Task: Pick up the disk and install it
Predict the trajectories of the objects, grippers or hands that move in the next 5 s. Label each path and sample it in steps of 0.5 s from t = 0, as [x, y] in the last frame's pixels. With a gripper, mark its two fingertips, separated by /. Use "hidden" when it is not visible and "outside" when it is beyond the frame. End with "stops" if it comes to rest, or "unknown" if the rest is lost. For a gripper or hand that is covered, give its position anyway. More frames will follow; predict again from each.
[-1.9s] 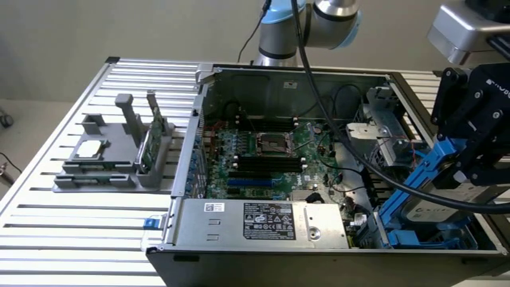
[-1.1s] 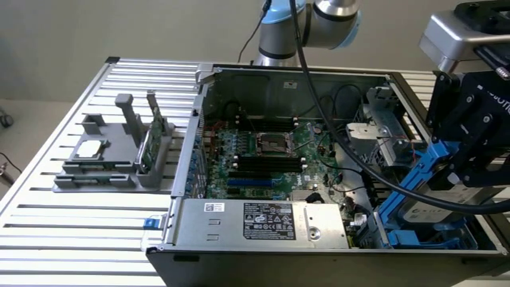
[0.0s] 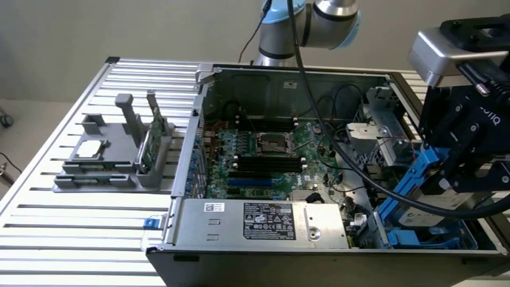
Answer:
hard disk in blue caddy: [434, 196] [432, 198] [431, 201] [429, 203] [427, 206] [425, 209] [422, 211] [420, 214] [419, 216] stops
black robot gripper: [425, 178]/[430, 192] [422, 180]/[426, 195] [418, 183]/[423, 197] [415, 186]/[420, 200] [413, 189]/[418, 203] [411, 192]/[416, 206] [409, 195]/[414, 209] [407, 199]/[412, 212] [405, 201]/[409, 215] stops

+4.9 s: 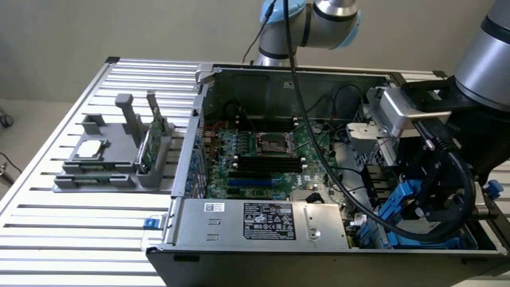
hard disk in blue caddy: [418, 218] [413, 226] [411, 229] stops
black robot gripper: [403, 203]/[407, 217] [402, 200]/[409, 223] [401, 200]/[409, 223] [400, 201]/[408, 219] [403, 202]/[409, 215] [407, 203]/[412, 211] [413, 203]/[417, 209] [414, 205]/[417, 211] [413, 208]/[416, 214] [412, 212]/[415, 217] [411, 213]/[414, 218]

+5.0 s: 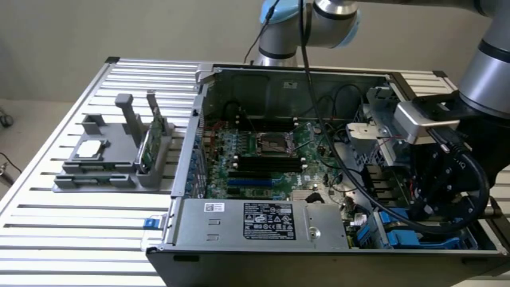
black robot gripper: [411, 213]/[414, 218] [413, 212]/[416, 218] [420, 207]/[423, 213] [422, 204]/[426, 211] [422, 203]/[426, 210] [422, 203]/[426, 209] [422, 202]/[426, 208] [422, 201]/[425, 208] stops

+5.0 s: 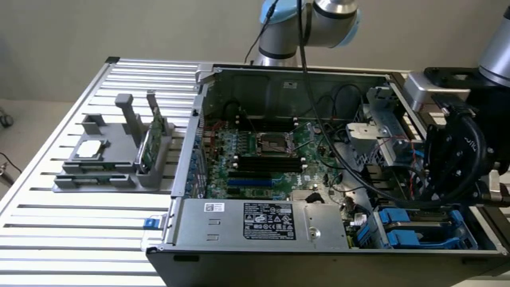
black robot gripper: [421, 199]/[424, 204] [421, 197]/[425, 202] [422, 196]/[426, 200] [423, 195]/[428, 199] [424, 195]/[429, 199] [425, 195]/[430, 199] stops

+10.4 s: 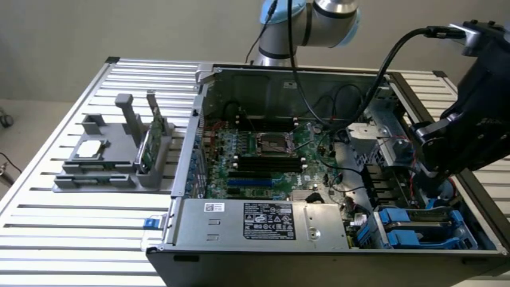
black robot gripper: [425, 193]/[430, 194] [425, 193]/[431, 194] [427, 194]/[433, 195] [429, 195]/[434, 196] [431, 196]/[436, 196] [434, 196]/[439, 197] [437, 197]/[442, 198] [440, 198]/[445, 199] stops

